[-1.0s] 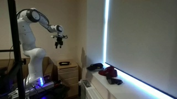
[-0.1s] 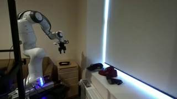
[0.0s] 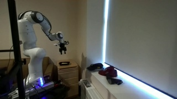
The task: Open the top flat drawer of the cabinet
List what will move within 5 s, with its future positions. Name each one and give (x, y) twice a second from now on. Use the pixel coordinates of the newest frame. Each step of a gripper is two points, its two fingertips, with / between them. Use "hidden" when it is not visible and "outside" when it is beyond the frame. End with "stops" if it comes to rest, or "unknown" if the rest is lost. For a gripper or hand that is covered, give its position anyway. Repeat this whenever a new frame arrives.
gripper: (65, 54)/(62, 54) (67, 60)/(64, 60) (68, 63)/(65, 63) (68, 68)/(67, 66) (68, 69)/(67, 67) (66, 71)/(66, 69) (66, 72)/(65, 69) (67, 72)/(66, 69) (67, 72)/(66, 69) (68, 72)/(67, 69) (68, 71)/(68, 68)

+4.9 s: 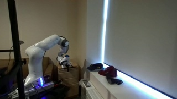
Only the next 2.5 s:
flat wooden drawer: (67, 66) (67, 66) (67, 66) (68, 67) (69, 70) (70, 72)
gripper: (68, 71)/(67, 68) (68, 71)/(67, 68) (69, 72)/(68, 69) (70, 72)/(68, 69) (72, 74)/(70, 72) (74, 77)/(72, 76)

